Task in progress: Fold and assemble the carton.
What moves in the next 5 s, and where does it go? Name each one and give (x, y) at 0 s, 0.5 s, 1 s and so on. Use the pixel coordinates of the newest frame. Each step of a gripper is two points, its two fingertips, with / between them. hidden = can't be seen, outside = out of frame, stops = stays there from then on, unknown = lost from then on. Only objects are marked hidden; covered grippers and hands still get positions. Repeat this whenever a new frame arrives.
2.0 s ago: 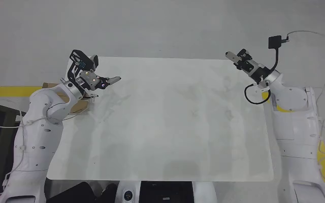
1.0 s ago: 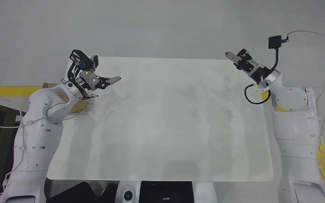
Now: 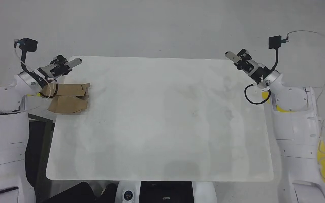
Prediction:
brown cardboard carton: (68, 97) (68, 97) (68, 97) (68, 97) (68, 96) (68, 93) (67, 86) (67, 66) (88, 50) (121, 45) (136, 63)
robot's left gripper: (66, 61)/(81, 60) (45, 64)/(47, 53) (27, 74)/(27, 58) (24, 88)/(28, 69) (41, 99)/(45, 80) (52, 94)/(53, 85) (50, 77)/(50, 77) (46, 55)/(46, 55) (69, 33)/(69, 33) (105, 26)/(105, 26) (125, 40)/(125, 39)

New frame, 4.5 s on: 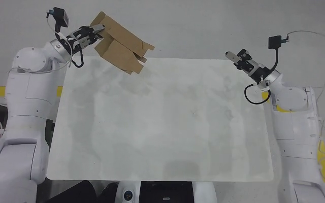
brown cardboard carton: (121, 45) (136, 63) (151, 81) (152, 86) (153, 91) (155, 99) (158, 105) (160, 108) (160, 109) (161, 104) (167, 87)
robot's left gripper: (105, 26)/(105, 26) (125, 40)/(125, 39) (141, 59)/(141, 59) (145, 64)/(145, 64) (144, 65)/(144, 65) (152, 78)/(152, 78) (156, 82)/(156, 82) (159, 84)/(159, 84) (160, 84)/(160, 84) (150, 76)/(150, 72) (147, 78)/(149, 72)
robot's right gripper: (226, 54)/(235, 52) (226, 54)/(235, 52) (226, 54)/(235, 52) (226, 54)/(235, 52) (217, 61)/(222, 60) (195, 78)/(195, 77) (176, 92)/(174, 92) (163, 99)/(162, 97) (160, 98)/(160, 98) (162, 94)/(162, 94) (173, 73)/(173, 73)

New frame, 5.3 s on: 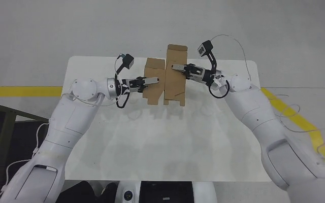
brown cardboard carton: (166, 78) (167, 75) (169, 75) (166, 78) (161, 88) (161, 97) (162, 100) (163, 103) (164, 107) stops
robot's left gripper: (152, 87)/(158, 79) (157, 87)/(162, 80) (161, 84)/(161, 84) (156, 84)/(156, 84) (148, 93)/(148, 93) (149, 104)/(149, 104) (150, 104)/(150, 104) (152, 107)/(152, 107) (151, 111)/(151, 111) stops
robot's right gripper: (172, 66)/(171, 66) (172, 65)/(172, 65) (174, 63)/(174, 64) (182, 63)/(178, 68) (187, 73)/(183, 77) (186, 81)/(183, 84) (186, 81)/(183, 84) (184, 84)/(183, 85) (188, 85)/(186, 86) (180, 93)/(179, 92) (176, 97)/(177, 96)

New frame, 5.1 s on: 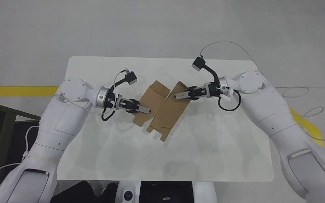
brown cardboard carton: (162, 109) (161, 108) (163, 91) (163, 86) (165, 85) (165, 86) (163, 87) (162, 87) (163, 87) (164, 87) (162, 93)
robot's left gripper: (151, 112)/(151, 112) (150, 111)/(150, 111) (142, 94)/(143, 86) (141, 87)/(140, 73) (143, 88)/(138, 70) (141, 83)/(134, 64) (142, 85)/(137, 66) (144, 84)/(142, 72) (144, 84)/(145, 80) (147, 84)/(147, 84) (148, 88)/(148, 88)
robot's right gripper: (176, 97)/(176, 96) (176, 96)/(176, 96) (179, 84)/(179, 84) (178, 78)/(178, 78) (181, 81)/(181, 81) (180, 83)/(180, 83) (177, 82)/(177, 82) (177, 82)/(177, 82) (177, 82)/(177, 82) (177, 82)/(177, 82) (194, 73)/(198, 78)

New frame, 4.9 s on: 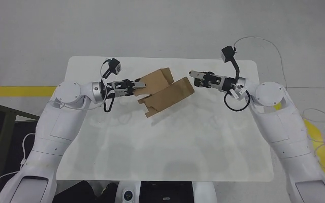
brown cardboard carton: (162, 91) (162, 100) (163, 106) (164, 106) (165, 104) (167, 104) (166, 102) (163, 99) stops
robot's left gripper: (147, 85)/(147, 85) (150, 94)/(150, 94) (152, 99)/(152, 99) (152, 100)/(152, 99) (154, 101)/(154, 101) (153, 102)/(153, 101) (149, 101)/(142, 93) (147, 100)/(136, 90) (148, 100)/(138, 90) (150, 97)/(146, 90) (148, 93)/(142, 86)
robot's right gripper: (190, 73)/(194, 78) (186, 96)/(181, 91) (178, 103)/(172, 97) (173, 100)/(168, 98) (166, 100)/(163, 99) (163, 101)/(163, 101) (162, 99)/(162, 99) (158, 96)/(158, 96) (153, 96)/(153, 96) (151, 96)/(151, 96) (154, 92)/(154, 92)

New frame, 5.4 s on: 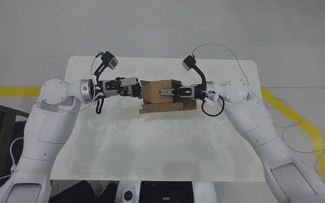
brown cardboard carton: (165, 96) (158, 105) (155, 108) (158, 102) (161, 94) (162, 86) (160, 82) (158, 79) (160, 79) (167, 84) (172, 87)
robot's left gripper: (141, 89)/(137, 80) (140, 87)/(136, 78) (144, 92)/(140, 83) (140, 87)/(137, 78) (143, 91)/(141, 83) (147, 95)/(144, 88) (150, 99)/(147, 92) (150, 98)/(148, 91) (150, 98)/(148, 91) (141, 91)/(139, 83) (135, 90)/(139, 81)
robot's right gripper: (159, 92)/(159, 92) (151, 105)/(151, 105) (146, 109)/(146, 109) (149, 103)/(149, 103) (154, 91)/(154, 91) (158, 80)/(158, 80) (157, 75)/(157, 75) (151, 81)/(151, 81) (150, 83)/(150, 83) (162, 78)/(162, 78) (170, 85)/(170, 85)

